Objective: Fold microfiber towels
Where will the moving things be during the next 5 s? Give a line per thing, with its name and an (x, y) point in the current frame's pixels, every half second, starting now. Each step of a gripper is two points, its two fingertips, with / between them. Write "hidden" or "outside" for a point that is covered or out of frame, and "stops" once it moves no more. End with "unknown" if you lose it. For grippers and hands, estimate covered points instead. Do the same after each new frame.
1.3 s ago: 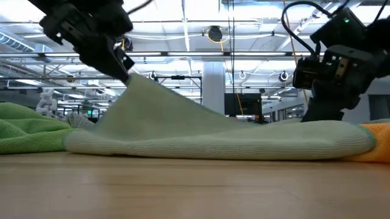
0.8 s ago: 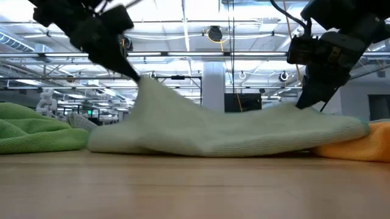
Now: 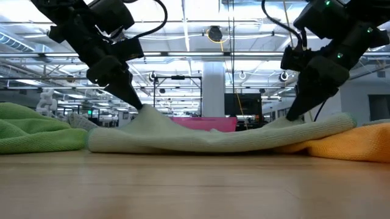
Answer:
pale green towel with teal trim: (216, 134) (215, 133) (214, 132) (213, 130) (213, 137) (213, 137) (229, 140) (229, 140) (229, 141) (229, 141) (227, 136)
robot's left gripper: (140, 107)/(140, 107) (136, 96)/(136, 96) (136, 104)/(136, 105) (135, 112)/(135, 112) (143, 90)/(142, 87) (127, 150)/(124, 150) (95, 141)/(86, 139) (120, 103)/(115, 99) (109, 96)/(89, 94) (111, 137)/(87, 155) (110, 127)/(109, 128)
robot's right gripper: (287, 117)/(287, 118) (285, 104)/(285, 104) (284, 108)/(284, 108) (284, 110)/(284, 110) (273, 95)/(274, 98) (269, 140)/(270, 142) (301, 151)/(301, 152) (278, 109)/(278, 109) (285, 85)/(285, 86) (264, 90)/(264, 91) (206, 74)/(206, 76)

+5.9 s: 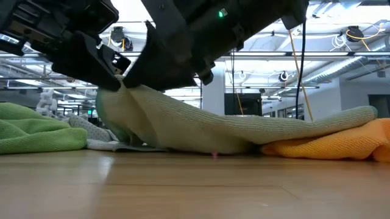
pale green towel with teal trim: (213, 122) (213, 120) (222, 113) (232, 106) (235, 97) (215, 79) (195, 61) (197, 83) (200, 105) (201, 120) (201, 122)
robot's left gripper: (120, 89)/(120, 88) (129, 80)/(127, 79) (144, 81)/(137, 82) (145, 88)/(143, 95) (169, 107)/(170, 122) (178, 103)/(178, 104) outside outside (161, 68)/(161, 68) (177, 88)/(176, 88) (178, 86)/(178, 87)
robot's right gripper: (128, 87)/(143, 93) (137, 97)/(142, 98) (163, 81)/(163, 82) (187, 66)/(188, 66) (188, 58)/(188, 58) (191, 40)/(192, 40) outside outside (207, 55)/(207, 55) (215, 85)/(215, 85) (218, 90)/(218, 90)

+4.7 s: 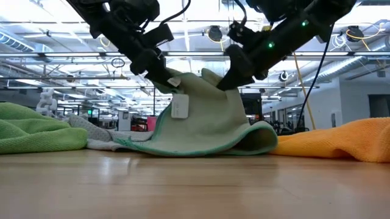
pale green towel with teal trim: (201, 122) (201, 122) (206, 139) (208, 139) (215, 141) (217, 145) (220, 144) (223, 143) (221, 141) (212, 138) (208, 140)
robot's left gripper: (177, 87)/(177, 87) (173, 87)/(175, 88) (160, 71)/(163, 73) (147, 108)/(143, 109) (137, 165)/(135, 165) (126, 115)/(122, 113) (106, 94)/(54, 91) (128, 151)/(82, 177) (140, 114)/(139, 114) (111, 123)/(111, 124) (93, 139)/(92, 139)
robot's right gripper: (218, 90)/(219, 90) (218, 89)/(219, 89) (221, 84)/(230, 85) (221, 83)/(225, 88) (223, 100)/(226, 103) (236, 93)/(237, 98) (258, 77)/(259, 85) (257, 77)/(258, 84) (257, 78)/(258, 84) stops

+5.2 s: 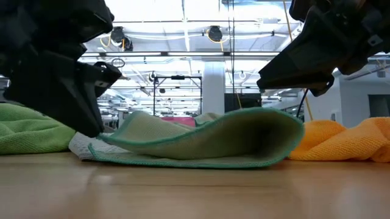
pale green towel with teal trim: (207, 142) (206, 142) (205, 142) (204, 142) (201, 144) (197, 148) (196, 149) (198, 148) (199, 147) (198, 147) (195, 145)
robot's left gripper: (101, 132)/(99, 132) (101, 136)/(90, 136) (129, 93)/(114, 91) (160, 116)/(152, 127) (168, 126)/(168, 128) (174, 123)/(174, 124) (167, 91)/(168, 91) (168, 97)/(164, 95) (168, 127)/(167, 129) (169, 142)/(169, 143) (173, 100)/(173, 100)
robot's right gripper: (260, 77)/(260, 84) (261, 77)/(260, 84) (255, 76)/(255, 83) (195, 106)/(197, 111) (180, 130)/(183, 133) (179, 160)/(180, 161) (177, 155)/(178, 156) (179, 132)/(180, 134) (181, 108)/(183, 113) (170, 114)/(172, 117) (178, 163)/(179, 163)

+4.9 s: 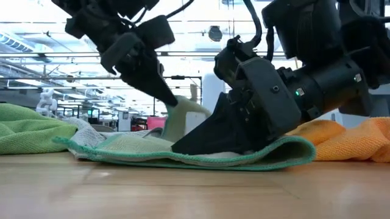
pale green towel with teal trim: (194, 145) (204, 148) (204, 148) (204, 149) (204, 149) (203, 148) (202, 148) (200, 147) (200, 147) (198, 150) (196, 153)
robot's left gripper: (175, 103)/(174, 103) (173, 100)/(173, 100) (173, 105)/(173, 105) (173, 106)/(172, 106) (171, 108)/(171, 108) (173, 104)/(173, 104) (175, 103)/(175, 104) (176, 102)/(176, 103) (176, 103)/(176, 103) (173, 116)/(173, 116) (172, 121)/(172, 123)
robot's right gripper: (177, 161)/(178, 161) (185, 163)/(185, 163) (184, 161)/(184, 161) (177, 113)/(180, 121) (200, 110)/(198, 117) (190, 118)/(191, 121) (187, 137)/(191, 138) (196, 149)/(197, 150) (197, 151)/(197, 151) (194, 147)/(194, 147) (193, 147)/(193, 147)

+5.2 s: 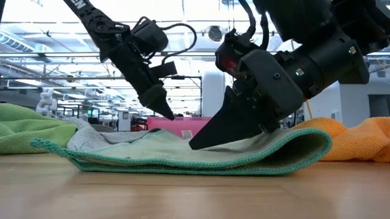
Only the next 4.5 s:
pale green towel with teal trim: (196, 153) (196, 153) (196, 153) (196, 153) (194, 152) (191, 151) (188, 144) (187, 130) (186, 116) (186, 116)
orange towel: (345, 140) (345, 140) (345, 140) (345, 140) (344, 140) (343, 140) (341, 140) (337, 140) (334, 140) (334, 140)
robot's left gripper: (172, 116)/(173, 118) (164, 113)/(162, 114) (135, 83)/(122, 85) (118, 85)/(80, 96) (117, 101)/(81, 117) (135, 80)/(109, 89) (160, 25)/(144, 20) (202, 77)/(207, 83) (191, 92)/(200, 110) (176, 97)/(177, 118)
robot's right gripper: (193, 147)/(193, 147) (190, 132)/(190, 132) (278, 93)/(266, 99) (384, 129)/(318, 113) (331, 170)/(294, 144) (302, 154)/(300, 152) (263, 105)/(263, 105) (236, 70)/(236, 70) (232, 59)/(232, 59) (230, 61)/(230, 61)

